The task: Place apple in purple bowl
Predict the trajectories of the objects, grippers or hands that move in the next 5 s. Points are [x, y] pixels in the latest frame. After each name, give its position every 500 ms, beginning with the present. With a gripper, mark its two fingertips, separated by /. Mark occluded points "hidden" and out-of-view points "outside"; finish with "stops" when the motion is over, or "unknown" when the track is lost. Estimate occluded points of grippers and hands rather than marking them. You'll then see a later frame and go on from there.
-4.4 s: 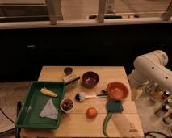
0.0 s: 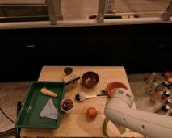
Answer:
red apple: [92, 112] [92, 112] [92, 112] [92, 112] [92, 112] [91, 112] [91, 112] [91, 112] [92, 110] [93, 108] [95, 105]
robot's right gripper: [123, 132]/[109, 110] [118, 134]/[104, 112] [114, 132]/[101, 111] [111, 126]/[98, 106] [106, 125]/[95, 106] [102, 122]/[91, 104] [99, 121]/[88, 103] [96, 119]/[88, 107] [94, 115]/[92, 112] [96, 111]/[95, 110] [97, 109]/[96, 108]

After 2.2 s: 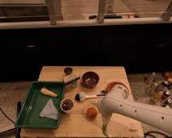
red apple: [92, 112] [91, 112] [91, 112] [91, 112] [92, 109] [94, 107] [95, 104] [97, 102] [96, 99] [96, 96] [96, 94]
robot's right gripper: [105, 123]/[93, 105] [101, 121]/[90, 103] [98, 121]/[87, 104] [95, 118]/[89, 109] [95, 113]/[94, 112] [96, 110]/[96, 109] [97, 108]/[97, 107] [97, 101]/[96, 100] [95, 94]/[94, 93] [94, 88]/[93, 87] [95, 86]/[94, 86]

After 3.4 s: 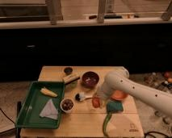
red apple: [97, 102] [96, 99] [96, 97] [96, 94] [96, 92] [95, 89] [95, 87] [95, 84] [95, 82] [94, 79] [94, 77]
robot's right gripper: [97, 102]/[96, 101] [95, 96]/[94, 95] [94, 89]/[93, 88] [94, 87]/[94, 86] [95, 84]/[95, 84] [94, 83]/[93, 82] [93, 82]/[92, 81] [92, 80]/[92, 79] [92, 78]/[91, 78] [93, 77]/[92, 77] [94, 77]/[93, 76]

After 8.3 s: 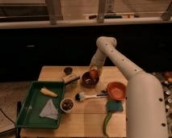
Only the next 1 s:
robot's right gripper: [93, 74]/[92, 74] [93, 75]/[91, 73] [97, 76]/[86, 71]

